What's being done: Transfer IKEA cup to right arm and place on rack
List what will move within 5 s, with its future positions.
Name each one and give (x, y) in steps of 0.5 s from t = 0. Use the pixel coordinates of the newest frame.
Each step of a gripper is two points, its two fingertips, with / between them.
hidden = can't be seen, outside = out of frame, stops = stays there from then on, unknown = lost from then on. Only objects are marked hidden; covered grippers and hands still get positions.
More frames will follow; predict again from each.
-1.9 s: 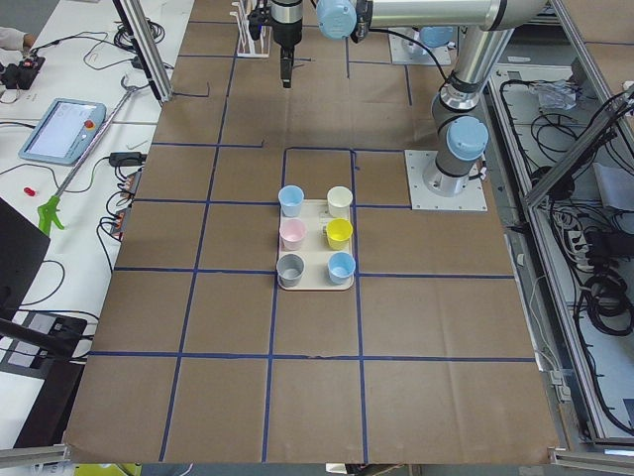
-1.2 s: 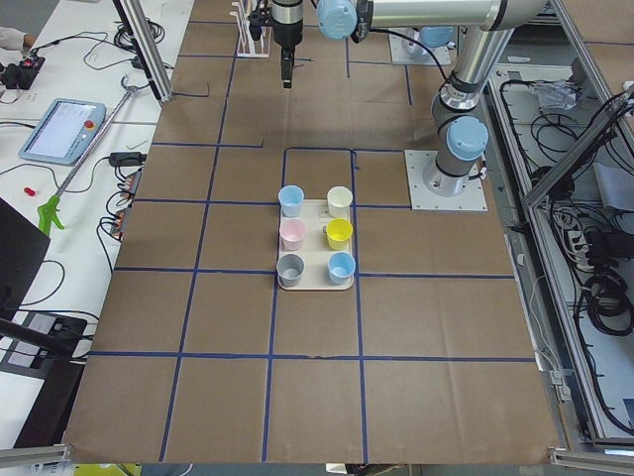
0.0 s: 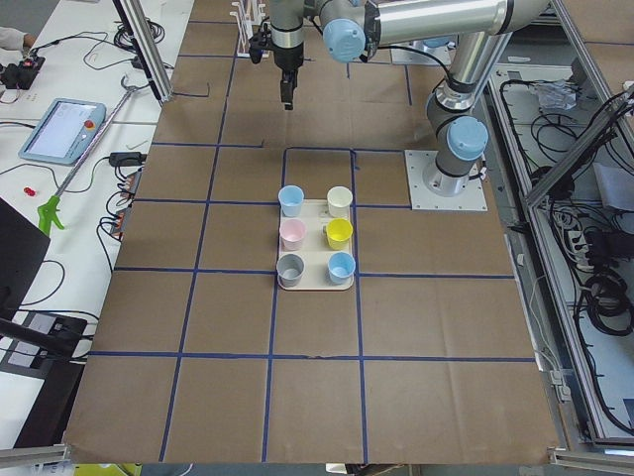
light blue cup: (291, 200) (291, 200) (291, 200) (291, 200) (291, 200) (291, 200) (291, 200) (291, 198) (289, 191) (287, 184) (268, 154)
robot's left gripper: (290, 116)/(294, 95) (294, 155)/(297, 132) (294, 171)/(296, 148) (289, 185)/(291, 162) (286, 194)/(288, 171) (287, 198)/(288, 176) (284, 201)/(285, 180) (286, 197)/(286, 187) (289, 186)/(289, 186) (289, 172)/(289, 172) (266, 148)/(266, 148)
robot's right gripper: outside outside outside outside outside outside (278, 3)/(288, 13) (295, 13)/(305, 27) (301, 13)/(311, 29) (301, 10)/(311, 27) (300, 0)/(308, 20)

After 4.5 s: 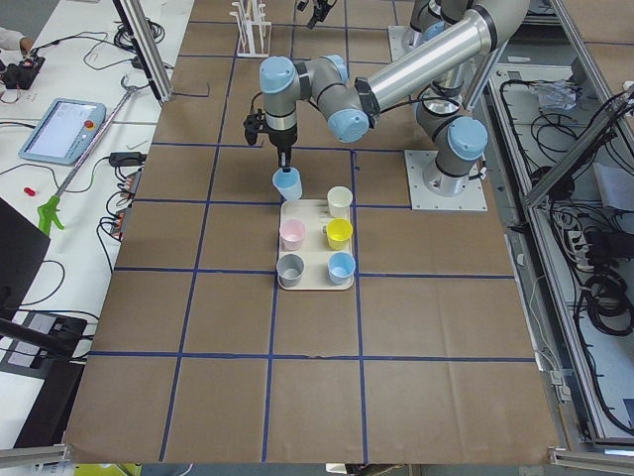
light blue cup: (287, 183) (266, 152) (245, 121) (227, 91) (240, 69) (254, 48) (262, 44) (271, 40) stops
robot's left gripper: (288, 171)/(288, 171) (264, 146)/(264, 146) (238, 108)/(238, 108) (239, 75)/(239, 74) (255, 55)/(255, 54) (265, 45)/(266, 45) (281, 36)/(282, 36) stops
robot's right gripper: (301, 10)/(310, 27) outside/(308, 19) outside/(305, 11) outside/(303, 1) outside outside outside outside outside/(298, 12) (283, 6)/(299, 27) (273, 11)/(290, 31)

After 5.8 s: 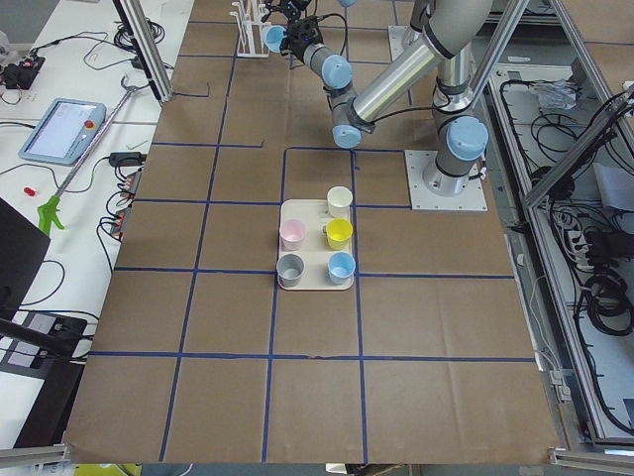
light blue cup: (274, 38) (274, 38) (274, 38) (274, 38) (274, 38) (274, 37) (274, 37) hidden hidden hidden (227, 1)
robot's left gripper: (285, 34)/(286, 34) (285, 34)/(286, 34) (285, 34)/(286, 34) (285, 34)/(286, 34) (285, 34)/(286, 34) (279, 38)/(292, 31) (268, 48)/(290, 34) (247, 63)/(266, 44) (217, 63)/(229, 40) (237, 61)/(243, 39) (278, 77)/(281, 56)
robot's right gripper: (265, 22)/(282, 41) (264, 26)/(282, 44) (264, 29)/(282, 46) (264, 30)/(280, 46) (265, 31)/(278, 45) (265, 31)/(278, 44) (262, 28)/(275, 42) (247, 12)/(258, 25) outside/(246, 1) outside outside

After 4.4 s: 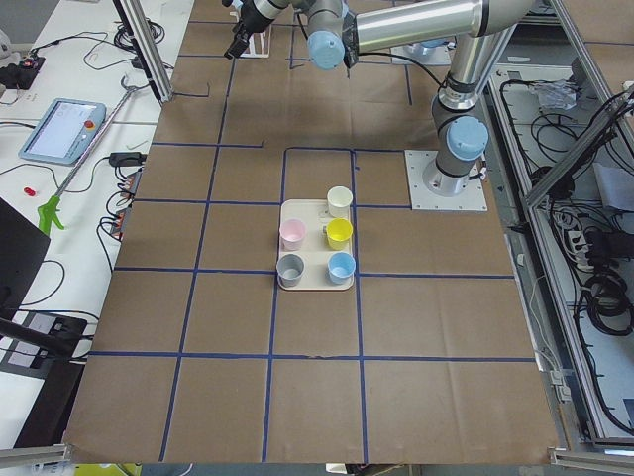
light blue cup: hidden (227, 1) (228, 3) (230, 8) (233, 15) (235, 23) stops
robot's left gripper: (229, 57)/(236, 35) (269, 74)/(272, 52) (297, 88)/(298, 68) (303, 117)/(302, 95) (322, 158)/(322, 133) (332, 168)/(333, 144) (331, 178)/(332, 154) (336, 190)/(337, 167) (335, 199)/(335, 177) (335, 199)/(335, 179) (336, 192)/(336, 190)
robot's right gripper: outside outside outside (222, 4)/outside (228, 13)/(231, 4) (228, 3)/outside outside outside outside outside/(270, 7) outside/(273, 13)

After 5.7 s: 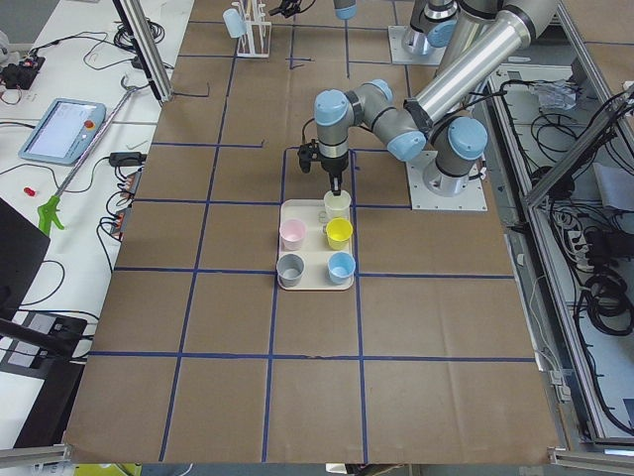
cream cup: (337, 205) (314, 179) (287, 145) (257, 104) (227, 63) (223, 46) (236, 41) (249, 36) (261, 32) stops
robot's left gripper: (337, 194)/(337, 194) (316, 169)/(316, 168) (284, 136)/(284, 136) (250, 90)/(250, 89) (229, 51)/(229, 50) (232, 35)/(233, 34) (252, 34)/(253, 34) (271, 28)/(271, 28) stops
robot's right gripper: outside/(271, 12) outside/(270, 10) outside/(270, 10) outside/(267, 5) outside outside outside/(266, 3) outside/(270, 13) outside/(272, 25) (259, 7)/(271, 32) (256, 14)/(268, 38)

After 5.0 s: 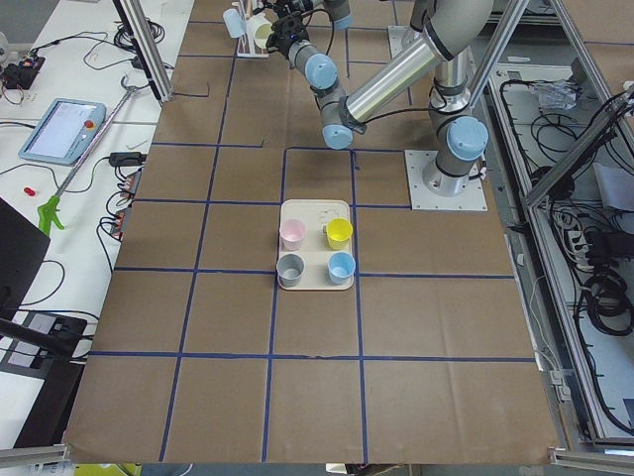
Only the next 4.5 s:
robot's left gripper: (274, 29)/(274, 29) (274, 29)/(274, 29) (274, 29)/(274, 29) (273, 29)/(275, 28) (271, 29)/(276, 27) (265, 34)/(283, 23) (259, 44)/(281, 28) (244, 60)/(265, 40) (220, 70)/(234, 44) (228, 73)/(233, 45)
robot's right gripper: (256, 13)/(268, 38) (253, 16)/(265, 40) (252, 17)/(265, 41) (251, 19)/(263, 41) (251, 21)/(260, 39) (251, 20)/(261, 39) (249, 17)/(258, 36) outside/(242, 12) outside outside

